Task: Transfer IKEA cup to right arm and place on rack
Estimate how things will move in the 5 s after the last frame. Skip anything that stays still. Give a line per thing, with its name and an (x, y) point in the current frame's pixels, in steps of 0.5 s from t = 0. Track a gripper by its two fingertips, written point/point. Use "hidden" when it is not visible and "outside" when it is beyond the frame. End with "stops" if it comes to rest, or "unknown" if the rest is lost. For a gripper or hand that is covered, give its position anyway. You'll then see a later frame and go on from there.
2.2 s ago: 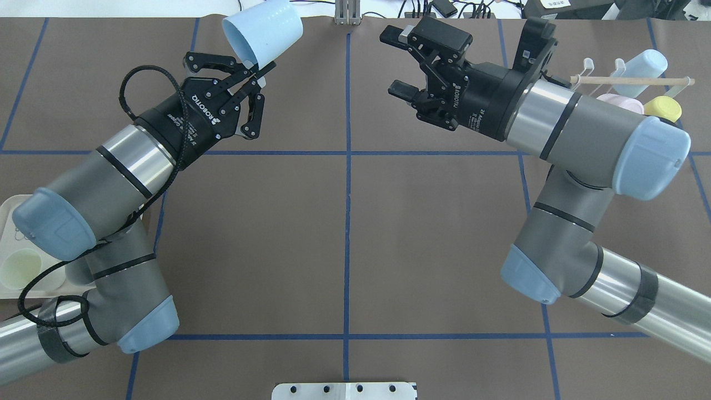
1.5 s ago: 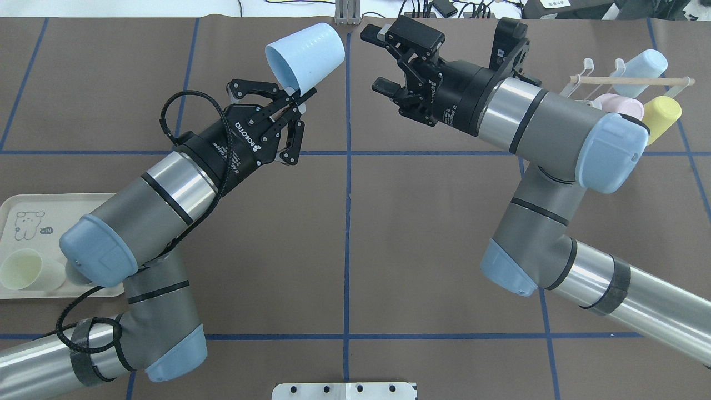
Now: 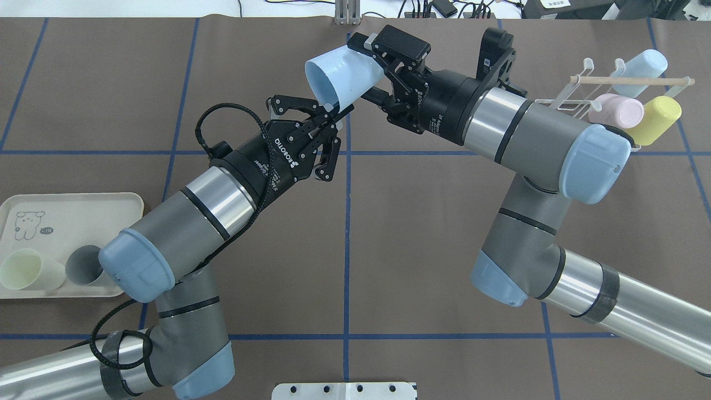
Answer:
light blue cup: (344, 77) (346, 78) (348, 81) (351, 89) (354, 93) (360, 88) (385, 59) (458, 8) (526, 6) (594, 5) (639, 10)
robot's left gripper: (349, 103)/(349, 102) (352, 106)/(351, 105) (353, 108)/(352, 106) (360, 117)/(359, 116) (368, 121)/(366, 117) (374, 142)/(348, 96) (367, 142)/(332, 83) (324, 143)/(297, 84) (288, 151)/(280, 96) (243, 174)/(252, 128) (219, 183)/(231, 140)
robot's right gripper: (352, 43)/(364, 89) (351, 45)/(362, 90) (350, 45)/(362, 91) (350, 47)/(361, 92) (348, 52)/(356, 85) (350, 50)/(358, 82) (381, 15)/(386, 49) outside outside outside outside

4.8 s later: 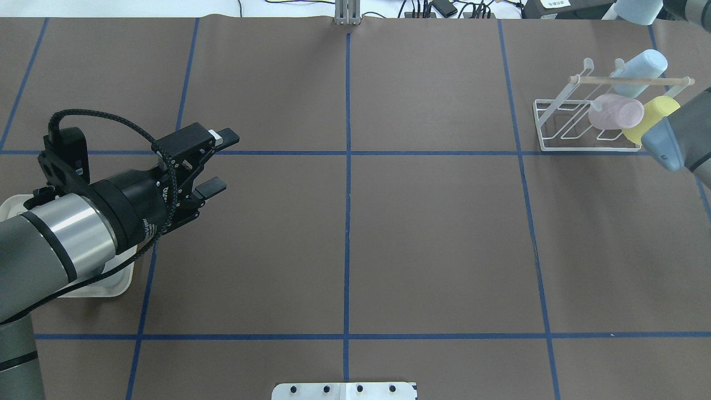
light blue cup: (640, 3) (637, 25) (633, 47) (628, 58) (612, 71) (606, 75) stops
robot's left gripper: (222, 180)/(233, 137) (218, 185)/(231, 143) (219, 185)/(231, 144) (219, 185)/(231, 144) (219, 185)/(231, 143) (217, 184)/(230, 142) (178, 176)/(208, 142) (90, 195)/(135, 180) (10, 217)/(59, 223) outside/(41, 250) outside/(26, 264)
robot's right gripper: outside (624, 9)/(655, 6) (617, 29)/(649, 26) (616, 39)/(648, 36) (613, 41)/(646, 38) (607, 37)/(652, 30) (639, 21)/(682, 13) (655, 22)/(698, 16) (640, 33)/(677, 33) (624, 28)/(658, 34) (615, 31)/(649, 37)

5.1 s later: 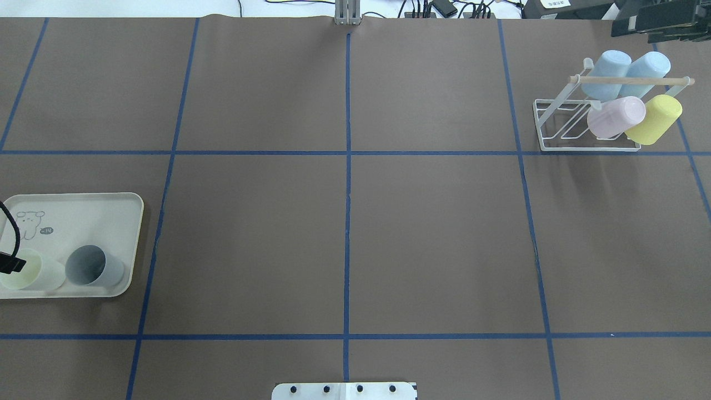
cream white cup: (32, 271) (32, 271) (32, 271) (32, 271) (32, 271) (29, 275) (19, 216) (7, 133) (25, 77) (93, 64) (160, 52)
robot's left gripper: outside/(22, 265) outside/(12, 261) outside/(17, 260) outside/(25, 266) outside/(27, 269) (16, 269)/(19, 270) outside outside outside (88, 71)/(88, 70) (172, 76)/(172, 74)
robot's right gripper: (613, 31)/(647, 36) (609, 31)/(643, 37) (608, 33)/(642, 39) (608, 34)/(642, 39) (608, 34)/(642, 40) (608, 34)/(641, 40) (607, 34)/(641, 39) (603, 35)/(637, 41) (581, 30)/(614, 42) (538, 25)/(566, 48) (479, 29)/(502, 63)

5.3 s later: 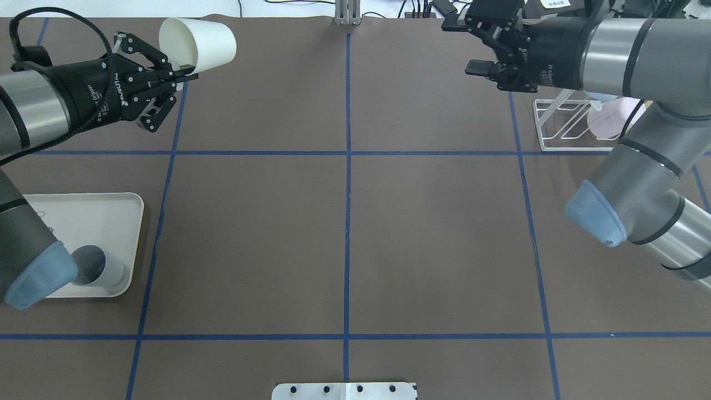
cream white cup: (198, 46) (223, 51) (248, 56) (278, 69) (304, 86) (320, 101) (330, 108) (335, 111) (335, 113) (333, 112) (358, 84)
robot's left gripper: (197, 71)/(197, 70) (250, 72)/(249, 70) (265, 81)/(264, 80) (288, 99)/(287, 98) (316, 116)/(315, 115) (326, 131)/(325, 130) (338, 139)/(337, 138) (343, 140)/(342, 139) (343, 143)/(341, 140) (350, 165)/(323, 125) (338, 171)/(301, 118)
robot's right gripper: (443, 25)/(465, 66) (373, 26)/(389, 76) (349, 46)/(362, 95) (347, 55)/(361, 102) (344, 62)/(359, 107) (340, 64)/(355, 109) (338, 68)/(354, 112) (333, 69)/(349, 113) (331, 69)/(346, 112) (331, 72)/(342, 104) (355, 40)/(363, 74)

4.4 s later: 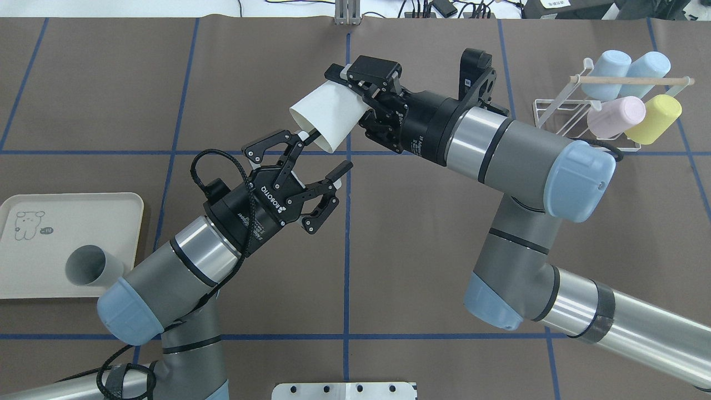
cream white cup: (331, 114) (346, 96) (408, 52) (484, 49) (541, 58) (570, 68) (600, 78) (611, 86) (607, 93) (600, 102) (592, 112)
robot's left gripper: (349, 159)/(328, 129) (345, 172)/(308, 119) (296, 182)/(258, 127) (237, 198)/(211, 150) (179, 184)/(171, 138) (127, 191)/(127, 152) stops
robot's right gripper: (330, 73)/(341, 104) (345, 52)/(354, 85) (415, 6)/(422, 39) (482, 16)/(496, 38) (538, 29)/(562, 37) (592, 31)/(623, 31) (602, 50)/(635, 49) (597, 65)/(629, 64) (593, 72)/(625, 71) (586, 83)/(617, 81) (580, 91)/(611, 88)

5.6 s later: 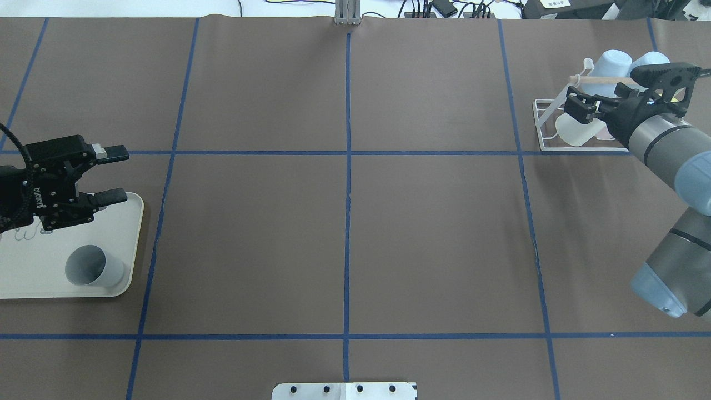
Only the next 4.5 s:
gray cup: (94, 268) (94, 268) (94, 268) (94, 268) (94, 268) (94, 268) (94, 268) (92, 263) (88, 250) (145, 176)
robot's left gripper: (127, 193)/(128, 155) (106, 205)/(126, 180) (64, 232)/(101, 223) (40, 256)/(81, 258) (55, 255)/(97, 257) (54, 258)/(95, 259) (63, 264)/(97, 267) (82, 266)/(83, 266) (71, 249)/(72, 249) (125, 182)/(126, 182)
robot's right gripper: (570, 91)/(614, 88) (560, 97)/(603, 92) (562, 99)/(603, 94) (560, 98)/(598, 96) (556, 96)/(594, 95) (556, 96)/(593, 95) (555, 96)/(593, 95) (553, 95)/(591, 94) (551, 93)/(588, 92) (542, 91)/(579, 91)

